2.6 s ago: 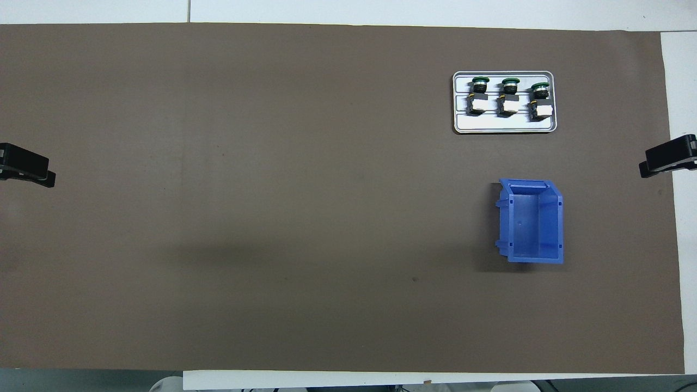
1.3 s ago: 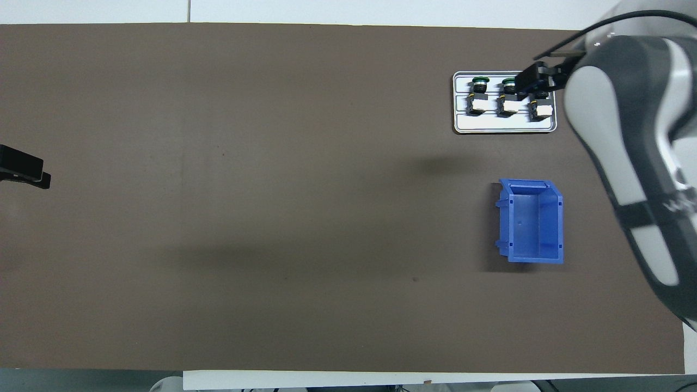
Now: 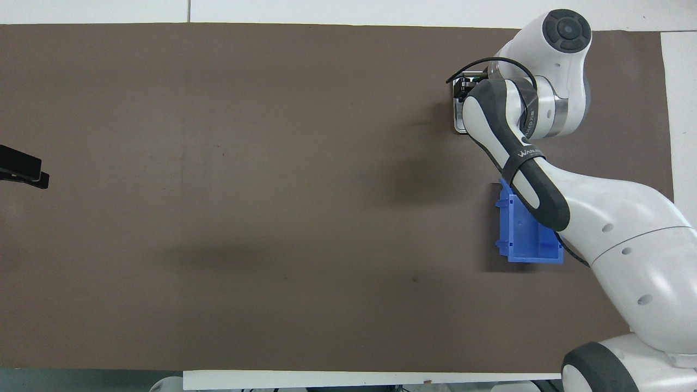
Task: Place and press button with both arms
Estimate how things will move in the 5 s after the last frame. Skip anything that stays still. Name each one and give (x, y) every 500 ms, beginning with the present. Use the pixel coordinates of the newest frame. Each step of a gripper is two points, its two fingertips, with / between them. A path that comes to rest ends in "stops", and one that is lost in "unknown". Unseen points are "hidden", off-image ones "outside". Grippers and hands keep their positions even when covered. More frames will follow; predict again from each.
robot's left gripper: (39, 181)/outside (40, 181)/outside (41, 181)/outside (41, 181)/outside (41, 181)/outside (40, 181)/outside (39, 181)/outside (39, 181)/outside (39, 181)/outside (40, 181)/outside (63, 179)/(1, 190)
robot's right gripper: (490, 99)/(460, 99) (482, 103)/(466, 103) (479, 104)/(462, 103) (389, 153)/(371, 147) (343, 189)/(330, 175) (331, 188)/(328, 171) (307, 201)/(307, 184) (303, 203)/(303, 186) (301, 207)/(300, 177) (334, 187)/(325, 148) (480, 159)/(443, 124)

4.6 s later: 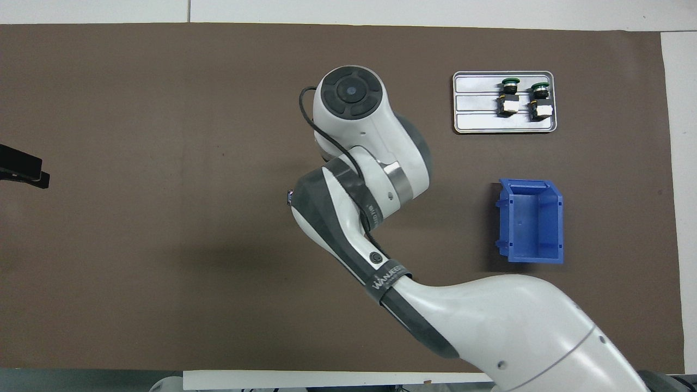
green-capped push button: (306, 199) (306, 199) (306, 199) (306, 199) (306, 199) (306, 199) (306, 199) (306, 199) (300, 186) (292, 170) (277, 165)
robot's left gripper: (40, 181)/outside (73, 179)/(11, 191) (89, 178)/(29, 193) (174, 163)/(129, 195) (249, 151)/(227, 192) (297, 165)/(290, 205) (309, 170)/(305, 207) (315, 175)/(311, 208) (315, 188)/(314, 201) (301, 165)/(301, 179) (280, 156)/(280, 170)
robot's right gripper: (351, 183)/(338, 143) (510, 157)/(469, 124) (673, 158)/(617, 137) outside/(662, 156) outside/(658, 161) outside/(652, 164) stops

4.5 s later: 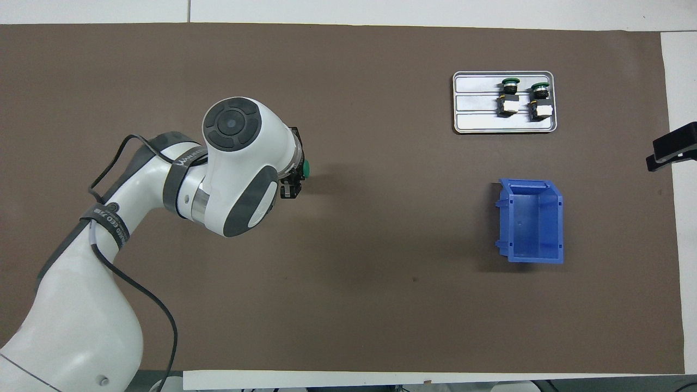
green-capped push button: (292, 169) (276, 165) (269, 168) (261, 173) (267, 173) (277, 176) (281, 179) (286, 181) (290, 183) (283, 188) (284, 189)
robot's left gripper: (300, 163)/(299, 177) (280, 156)/(280, 171) (273, 160)/(271, 175) (262, 164)/(262, 178) (266, 164)/(268, 179) (275, 165)/(278, 179) (282, 170)/(286, 183) (289, 171)/(293, 184) (293, 173)/(297, 186) (288, 171)/(295, 192) (274, 159)/(287, 196)

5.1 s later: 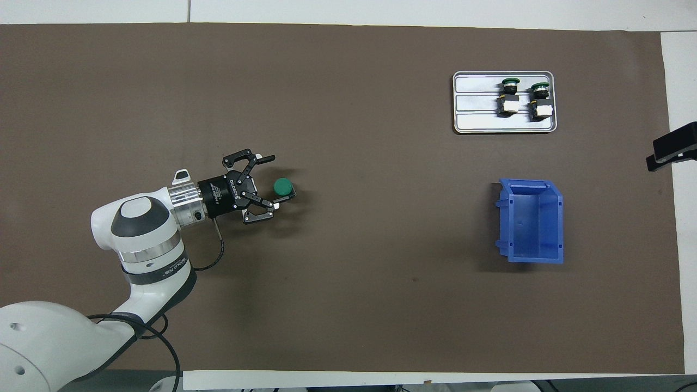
robot's left gripper: (271, 157)/(285, 194) (262, 146)/(279, 185) (263, 155)/(273, 197) (266, 156)/(261, 200) (255, 157)/(233, 194) (260, 176)/(248, 187) (266, 181)/(266, 181) (271, 177)/(270, 177) (278, 179)/(278, 179) stops

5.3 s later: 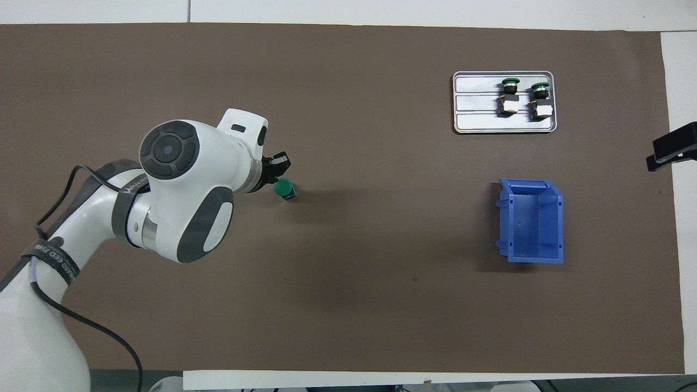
robot's left gripper: (272, 175)/(270, 177) (231, 141)/(200, 160) (139, 142)/(92, 161) (77, 169)/(20, 182) (71, 183)/(12, 195) (56, 182)/outside (46, 181)/outside (43, 182)/outside (42, 182)/outside (37, 178)/outside (38, 173)/outside
robot's right gripper: outside/(652, 164) (695, 150)/(636, 153) (472, 147)/(416, 148) (300, 182)/(254, 181) (295, 172)/(254, 179) (303, 179)/(265, 187) (302, 182)/(270, 190) (300, 183)/(273, 189) (292, 186)/(278, 189) (334, 146)/(319, 149) (507, 132)/(491, 134)

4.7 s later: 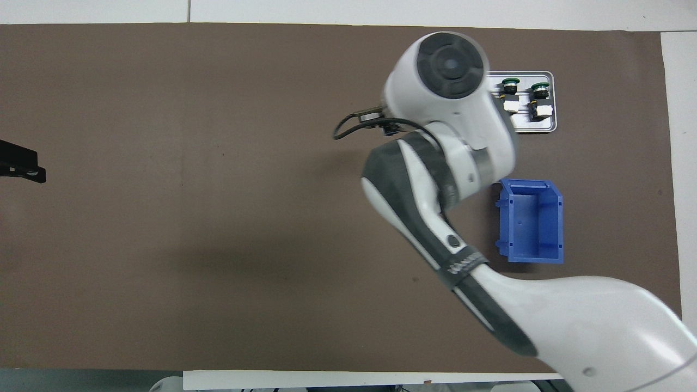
robot's left gripper: (36, 176)/outside (38, 173)/outside (40, 173)/outside (42, 174)/outside (47, 176)/outside (46, 176)/outside (51, 171)/outside stops
robot's right gripper: (394, 121)/(378, 124) (534, 146)/(517, 147) (540, 172)/(524, 173) (534, 191)/(519, 192) (532, 198)/(517, 199) (537, 201)/(522, 202) (538, 201)/(520, 202) (538, 200)/(520, 201) (547, 195)/(517, 197) (587, 175)/(542, 178) (678, 164)/(617, 165)

